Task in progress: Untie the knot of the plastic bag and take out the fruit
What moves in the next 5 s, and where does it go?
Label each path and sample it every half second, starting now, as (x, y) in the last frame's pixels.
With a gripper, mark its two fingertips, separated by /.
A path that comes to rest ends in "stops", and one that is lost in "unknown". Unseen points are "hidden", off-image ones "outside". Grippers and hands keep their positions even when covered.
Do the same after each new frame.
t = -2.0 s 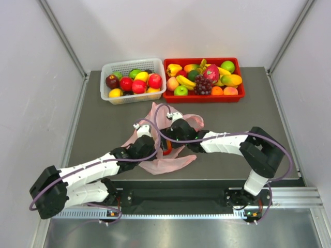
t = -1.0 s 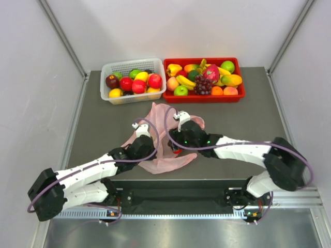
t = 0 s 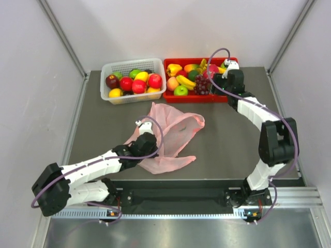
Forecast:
pink plastic bag: (165, 138) (166, 138) (167, 137) (166, 135) (161, 136) (157, 141) (156, 144) (160, 142) (158, 141) (159, 143) (161, 146)
orange-red pepper-shaped fruit: hidden (204, 59) (202, 64) stops
green pear: hidden hidden hidden hidden (156, 145) (152, 150) hidden (152, 148) (148, 148) (150, 149) (147, 146)
robot's left gripper: (157, 149)/(157, 149) (157, 149)/(157, 149) (159, 144)/(159, 144) (156, 136)/(156, 136) (147, 139)/(147, 139) (139, 152)/(139, 152) (142, 154)/(142, 154) (136, 147)/(141, 146) (112, 144)/(129, 135) (117, 143)/(132, 134) (119, 145)/(135, 136)
robot's right gripper: (209, 87)/(218, 87) (198, 60)/(207, 59) (194, 69)/(209, 68) (194, 72)/(211, 67) (162, 139)/(174, 127) (155, 150)/(169, 139) (164, 137)/(168, 134) (159, 153)/(159, 153) (164, 149)/(164, 149) (164, 148)/(164, 148) (167, 147)/(167, 147)

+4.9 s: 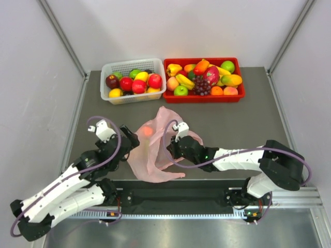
pink plastic bag: (161, 146) (162, 146) (168, 145) (173, 143) (170, 146) (169, 148) (167, 147) (169, 147) stops
green pear: (147, 146) (148, 145) (165, 144) (179, 153) (181, 154) (181, 153) (182, 155) (187, 135) hidden hidden (185, 64)
pale yellow round fruit: hidden (133, 153) hidden hidden (168, 150) (169, 150) (171, 148) (168, 150) stops
orange: (147, 131) (148, 131) hidden hidden (183, 136) (183, 137) (184, 137) hidden (184, 134) stops
robot's left gripper: (119, 145)/(135, 135) (126, 145)/(134, 141) (149, 136)/(149, 136) (163, 131)/(163, 131) (151, 144)/(151, 144) (151, 147)/(151, 147) (150, 146)/(150, 146) (150, 144)/(150, 144) (152, 143)/(152, 143) (154, 147)/(154, 147) (155, 147)/(155, 147)
robot's right gripper: (167, 147)/(167, 147) (164, 150)/(164, 150) (168, 148)/(168, 148) (177, 141)/(178, 141) (176, 143)/(189, 139) (177, 149)/(189, 145) (175, 152)/(185, 145) (179, 123)/(187, 111) (182, 69)/(195, 66) (185, 56)/(197, 55) (183, 56)/(200, 53)

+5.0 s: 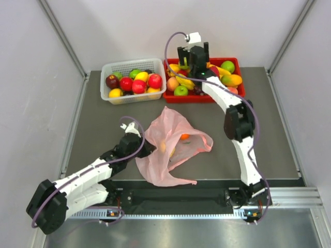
pale yellow round fruit: (168, 148) (168, 148) (168, 148) (168, 148) (171, 148) (174, 148) (176, 149) hidden hidden hidden (219, 60)
robot's right gripper: (184, 55)/(201, 52) (197, 86)/(217, 79) (179, 161)/(191, 149) (173, 162)/(187, 151) (161, 156)/(175, 146) (163, 148)/(174, 143) (170, 155)/(178, 146) (187, 112)/(197, 104) (214, 60)/(227, 61) (215, 63)/(231, 65) (215, 60)/(233, 61)

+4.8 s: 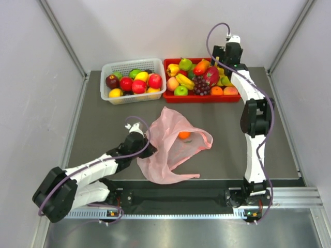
orange: (184, 134) (185, 133) (184, 133) (184, 133) hidden hidden (187, 135) hidden hidden hidden (184, 68)
robot's right gripper: (213, 60)/(229, 62) (208, 86)/(227, 82) (180, 155)/(194, 144) (175, 144)/(192, 139) (175, 128)/(192, 130) (179, 124)/(189, 126) (176, 136)/(187, 133) (187, 154)/(194, 144) (183, 82)/(195, 77) (180, 62)/(191, 60) (182, 62)/(198, 60)

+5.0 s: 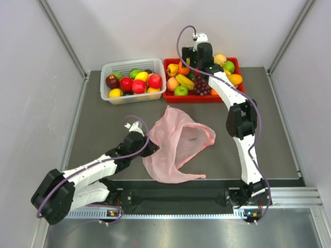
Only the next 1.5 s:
orange: (184, 68) (178, 70) (172, 71) (172, 71)
robot's left gripper: (158, 147)/(158, 147) (157, 146)/(157, 146) (152, 143)/(161, 141) (144, 135)/(158, 132)
robot's right gripper: (182, 61)/(198, 59) (192, 68)/(211, 64) (199, 121)/(215, 113) (222, 140)/(237, 131)

